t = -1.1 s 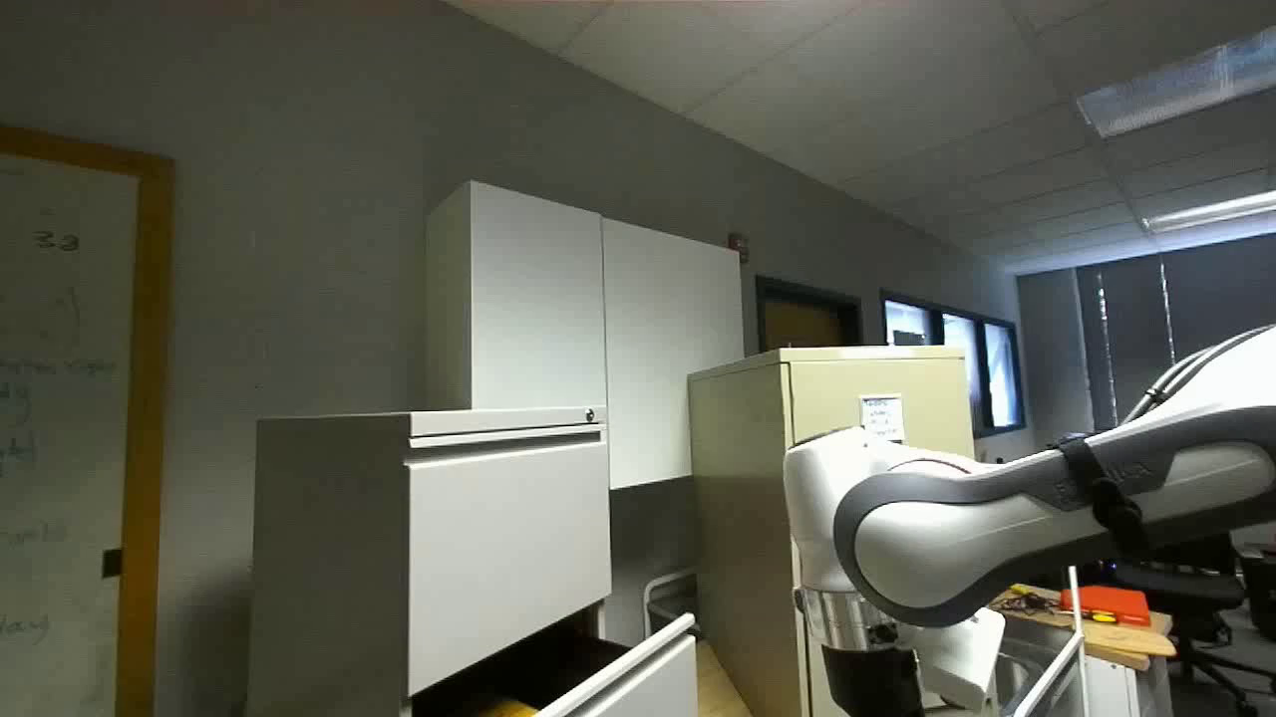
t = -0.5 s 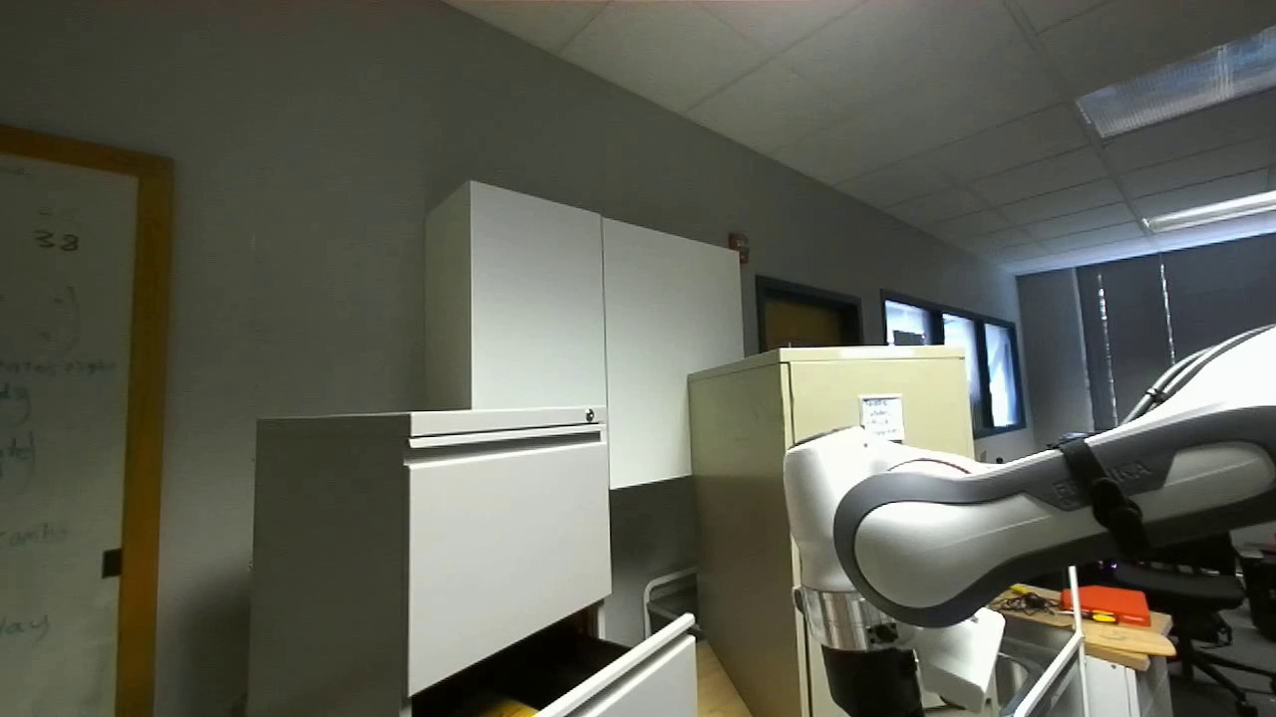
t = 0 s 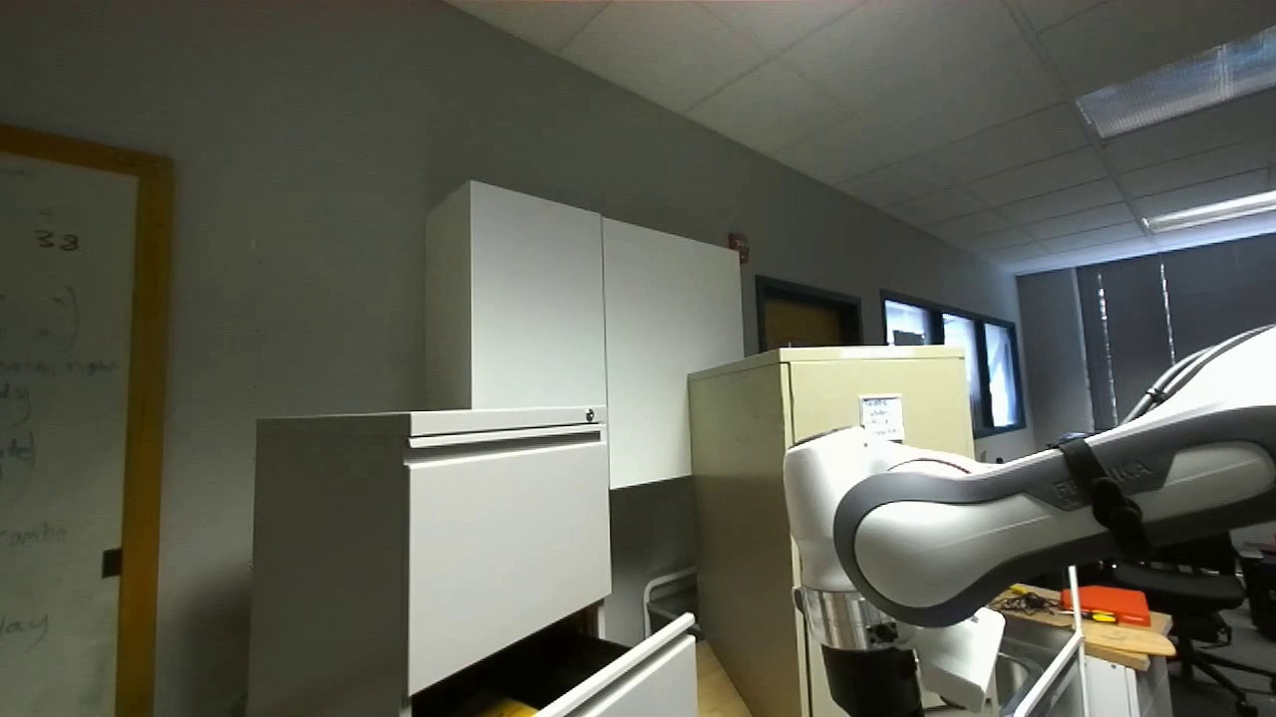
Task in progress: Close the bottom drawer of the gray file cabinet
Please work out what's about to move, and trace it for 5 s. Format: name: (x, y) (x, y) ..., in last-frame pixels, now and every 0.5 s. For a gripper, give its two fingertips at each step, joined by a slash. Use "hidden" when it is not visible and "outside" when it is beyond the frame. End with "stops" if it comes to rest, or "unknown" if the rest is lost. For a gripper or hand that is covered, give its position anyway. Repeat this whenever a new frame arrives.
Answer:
gray file cabinet drawer: (594, 681) (594, 681) (594, 681) (594, 681) (594, 681) (594, 681) (593, 681) (584, 682) (566, 683) (552, 684) (544, 684)
gripper: outside outside outside outside outside (644, 701)/(643, 701) (619, 696)/(619, 696) (606, 696)/(606, 697) (571, 684)/(571, 684) (543, 675)/(543, 675) (526, 668)/(525, 668)

